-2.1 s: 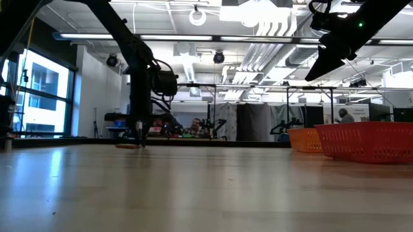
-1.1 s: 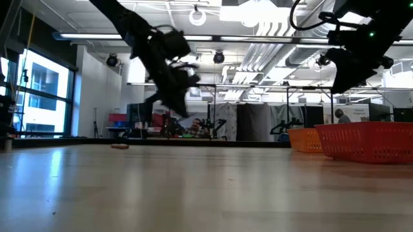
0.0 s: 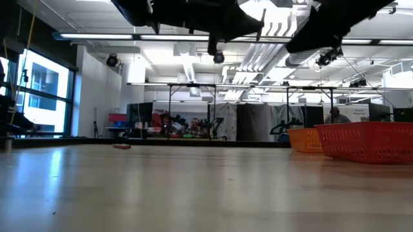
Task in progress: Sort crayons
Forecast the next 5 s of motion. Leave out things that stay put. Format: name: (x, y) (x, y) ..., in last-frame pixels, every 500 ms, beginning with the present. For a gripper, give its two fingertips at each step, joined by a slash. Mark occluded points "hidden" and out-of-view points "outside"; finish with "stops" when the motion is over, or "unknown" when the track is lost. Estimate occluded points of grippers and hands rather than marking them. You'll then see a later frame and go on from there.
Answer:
dark crayon: (261, 24) (265, 24) (268, 24) (268, 24) (268, 23) (269, 23) (269, 25) (269, 27) (291, 69) (310, 110) hidden
robot's left gripper: (261, 28)/(262, 28) (269, 29)/(270, 29) (271, 25)/(271, 24) (268, 27)/(268, 26) (271, 23)/(271, 23) (271, 23)/(271, 22) (270, 24)/(271, 22) (268, 26)/(274, 19) (261, 37)/(268, 30) (260, 44)/(267, 38) (260, 46)/(267, 40)
robot's right gripper: (286, 50)/(288, 53) (274, 8)/(274, 15) (271, 10)/(271, 17) (272, 21)/(273, 26) (270, 20)/(271, 26) (264, 11)/(264, 18) (264, 14)/(264, 14) (263, 15)/(263, 15) (288, 66)/(288, 66) (307, 113)/(307, 113) (308, 123)/(308, 123)

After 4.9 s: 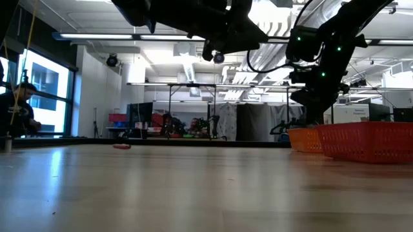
brown crayon: (123, 146) (123, 146) (123, 146) (123, 146) (123, 146) (123, 146) (124, 146) (125, 146) (127, 146) (127, 146) (134, 128)
orange crayon: (121, 146) (121, 146) (121, 146) (121, 146) (121, 146) (121, 146) (121, 146) (121, 146) (121, 146) (102, 146) (85, 146)
gray crayon: hidden hidden hidden hidden hidden hidden hidden (137, 146) (137, 146) (143, 146) (148, 145)
robot's left gripper: (260, 46)/(267, 40) (260, 46)/(267, 40) (243, 76)/(250, 74) (139, 125)/(144, 130) (130, 131)/(138, 133) (128, 131)/(136, 133) (120, 143)/(128, 145) (121, 143)/(129, 145) (119, 149)/(126, 151) (123, 150)/(123, 150) (140, 127)/(140, 127)
robot's right gripper: (308, 122)/(308, 122) (308, 125)/(309, 124) (300, 109)/(304, 108) (285, 60)/(288, 62) (286, 61)/(289, 62) (286, 61)/(289, 62) (286, 61)/(289, 62) (286, 61)/(289, 62) (286, 61)/(289, 62) (286, 61)/(289, 62) (281, 56)/(284, 57)

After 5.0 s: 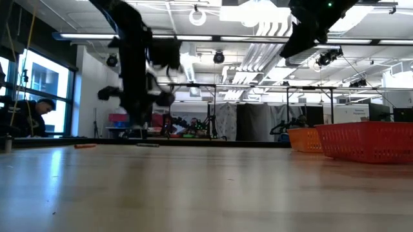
brown crayon: (134, 128) (208, 63) (220, 42) (231, 34) (243, 24) (249, 15) (254, 14) (259, 13) (261, 15) (269, 28) (305, 81)
orange crayon: (85, 146) (75, 146) stops
robot's left gripper: (140, 127)/(140, 127) (212, 62)/(212, 62) (224, 38)/(225, 38) (232, 25)/(232, 24) (248, 16)/(248, 15) (248, 6)/(248, 6) (254, 6)/(254, 6) (271, 1)/(272, 1) (271, 5)/(273, 3) (263, 16)/(271, 13) (249, 36)/(259, 35)
robot's right gripper: (281, 56)/(284, 57) (269, 41)/(272, 43) (267, 39)/(269, 42) (270, 44)/(272, 47) (266, 14)/(265, 21) (256, 21)/(256, 27) (255, 13)/(255, 20) (255, 13)/(255, 20) (255, 17)/(255, 17) (257, 30)/(257, 31) (306, 91)/(306, 91)

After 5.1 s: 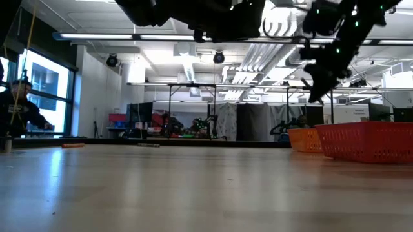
gray crayon: (148, 145) (148, 145) (148, 145) (148, 145) (148, 145) (148, 145) (148, 145) (149, 145) (146, 145) (136, 145) (125, 146)
robot's left gripper: (249, 37)/(258, 35) (250, 36)/(260, 34) (250, 37)/(260, 35) (249, 38)/(259, 37) (186, 91)/(191, 97) (152, 126)/(151, 130) (146, 130)/(144, 132) (154, 137)/(152, 140) (151, 145)/(148, 148) (163, 129)/(161, 132) (128, 134)/(124, 134)
robot's right gripper: (310, 100)/(310, 100) (321, 129)/(321, 129) (319, 131)/(321, 131) (318, 131)/(321, 131) (292, 83)/(294, 85) (284, 69)/(286, 71) (284, 69)/(285, 71) (278, 63)/(279, 65) stops

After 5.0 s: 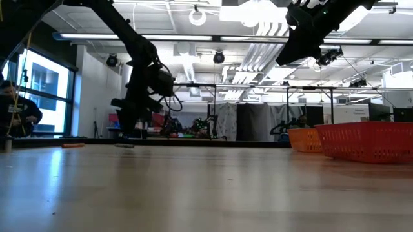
gray crayon: (125, 146) (122, 146) (120, 146) (119, 146) (121, 146) (122, 146) (161, 120) (208, 87) (240, 60) (262, 36) (277, 16)
robot's left gripper: (128, 134)/(124, 134) (110, 146)/(105, 146) (100, 143)/(95, 143) (106, 140)/(100, 141) (120, 146)/(113, 146) (119, 148)/(118, 148) (135, 139)/(135, 139) (193, 103)/(193, 103) (247, 50)/(247, 50) (266, 34)/(266, 34) (282, 13)/(282, 13)
robot's right gripper: (276, 62)/(278, 64) (276, 62)/(278, 64) (276, 62)/(278, 64) (276, 62)/(278, 64) (276, 62)/(278, 64) (276, 62)/(278, 64) (280, 66)/(282, 68) (302, 83)/(304, 84) (286, 66)/(286, 69) (287, 25)/(286, 30) (286, 15)/(285, 20)

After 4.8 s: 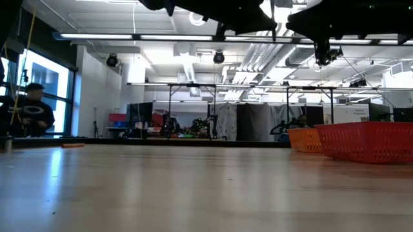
gray crayon: (273, 20) (283, 9) (287, 7) (287, 8) (286, 10) (292, 27) (315, 92) (312, 126) hidden hidden hidden
robot's left gripper: (274, 27)/(274, 27) (283, 12)/(283, 12) (286, 7)/(286, 7) (286, 7)/(286, 7) (286, 10)/(286, 10) (283, 19)/(287, 16) (274, 28)/(282, 24) (274, 30)/(282, 25) (274, 30)/(281, 26) (206, 84)/(212, 89) (106, 119)/(110, 126)
robot's right gripper: (287, 19)/(286, 24) (289, 5)/(286, 11) outside/(286, 10) outside/(273, 8) outside (265, 14)/(265, 15) (301, 96)/(301, 96) (309, 129)/(309, 129) (307, 137)/(310, 137) (284, 93)/(288, 95) (283, 48)/(284, 52)

